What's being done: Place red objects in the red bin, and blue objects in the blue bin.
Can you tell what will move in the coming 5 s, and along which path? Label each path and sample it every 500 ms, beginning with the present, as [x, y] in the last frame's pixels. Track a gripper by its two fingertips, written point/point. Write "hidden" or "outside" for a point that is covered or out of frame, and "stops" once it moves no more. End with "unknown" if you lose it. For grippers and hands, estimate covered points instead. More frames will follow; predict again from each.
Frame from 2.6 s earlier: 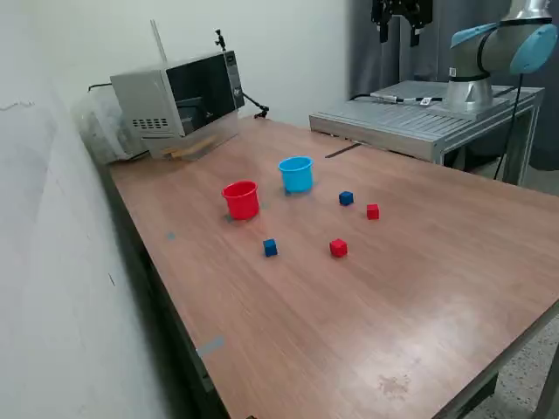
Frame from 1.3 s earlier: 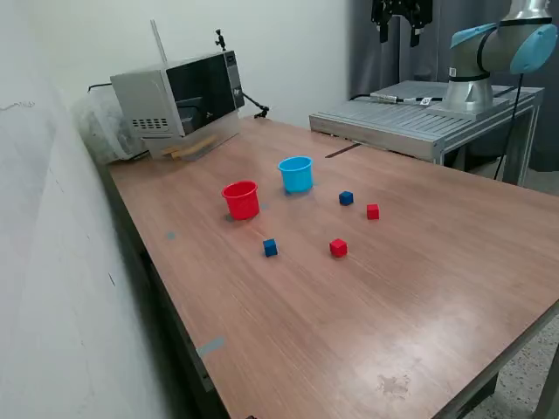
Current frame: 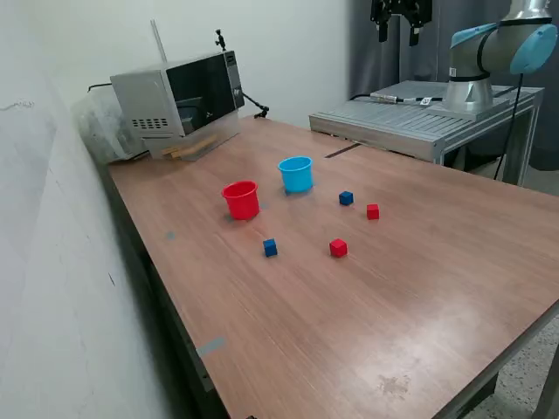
red cube: [338, 248] [338, 248] [338, 248] [338, 248] [338, 248] [338, 248] [338, 248] [338, 248] [338, 248] [337, 249] [301, 218]
gripper: [384, 42]/[412, 45] [380, 40]/[408, 44] [351, 37]/[381, 38] [337, 58]/[381, 58] [349, 148]/[397, 157] [339, 207]/[374, 224] [328, 218]/[355, 234] [329, 228]/[356, 244] [336, 244]/[346, 250] [340, 251]/[340, 251] [302, 215]/[302, 215]

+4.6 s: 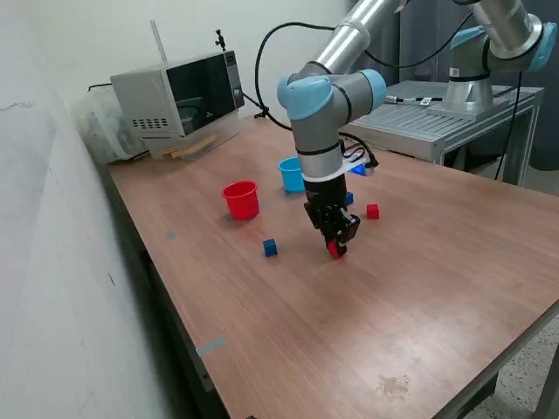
red cube: [336, 249] [290, 208] [237, 161] hidden hidden hidden hidden hidden hidden hidden hidden
gripper: [338, 250]/[338, 250] [286, 202]/[286, 202] [236, 162]/[236, 162] [237, 173]/[237, 173] [240, 174]/[246, 183] [259, 156]/[276, 169] [295, 150]/[328, 152] [346, 164]/[385, 157] [372, 173]/[411, 166] [368, 189]/[405, 181] [362, 203]/[400, 197]

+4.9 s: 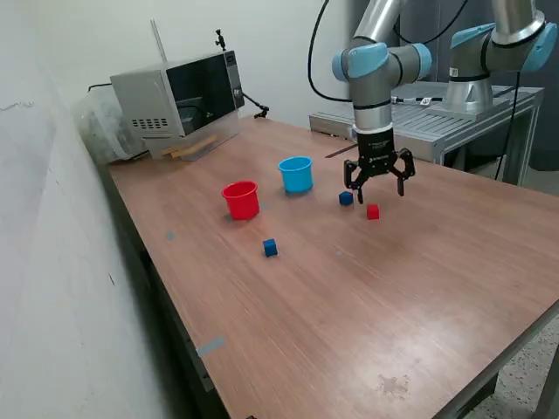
red cube: [373, 211] [373, 211] [373, 211] [373, 211] [372, 211] [371, 211] [349, 203] [294, 183] [257, 176] [246, 179] [239, 181]
gripper: [364, 202]/[402, 194] [357, 206]/[395, 202] [357, 210]/[395, 204] [356, 211]/[394, 206] [355, 212]/[393, 206] [373, 214]/[373, 214] [356, 207]/[356, 207] [291, 183]/[291, 183] [256, 177]/[256, 177] [243, 180]/[243, 180] [239, 182]/[239, 182]

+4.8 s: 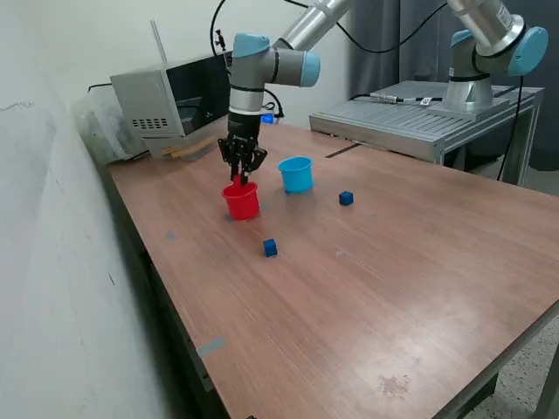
blue cube: [346, 198] [346, 198] [346, 198] [346, 198] [346, 198] [346, 198] [346, 198] [346, 198] [345, 198] [339, 191] [325, 171]
gripper: [239, 182]/[239, 182] [236, 165]/[261, 177] [276, 149]/[302, 161] [323, 149]/[350, 158] [350, 158]/[379, 166] [352, 178]/[381, 187] [337, 185]/[364, 195] [333, 187]/[359, 197] [347, 197]/[347, 197] [346, 195]/[346, 195] [327, 169]/[327, 169]

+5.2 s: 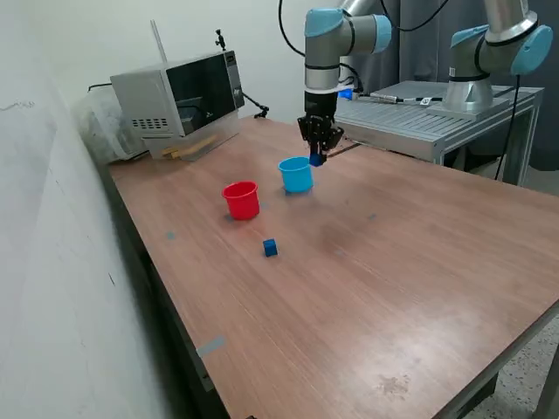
blue cube: [317, 160] [298, 148] hidden hidden hidden hidden hidden hidden hidden hidden hidden
gripper: [319, 160]/[319, 160] [300, 148]/[300, 148] [297, 152]/[297, 152] [290, 145]/[307, 157] [305, 152]/[329, 164] [330, 157]/[365, 168] [313, 184]/[347, 199] [297, 205]/[320, 224] [305, 220]/[319, 237] [286, 225]/[297, 242] [274, 225]/[285, 243]

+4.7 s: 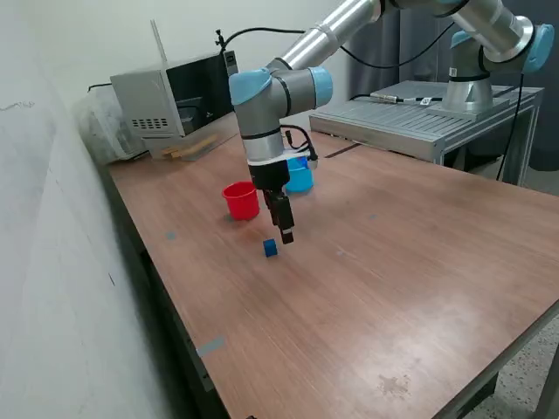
blue cube: [270, 248] [270, 248] [270, 248] [270, 248] [270, 248] [270, 248] [263, 235] [268, 199] [286, 148] [289, 136] [286, 148]
gripper: [279, 225]/[289, 242] [274, 227]/[287, 245] [275, 235]/[289, 254] [271, 237]/[285, 256] [269, 238]/[283, 257] [272, 248]/[277, 255] [270, 250]/[270, 250] [264, 202]/[264, 202] [297, 145]/[297, 145] [287, 138]/[287, 138] [288, 151]/[288, 151]

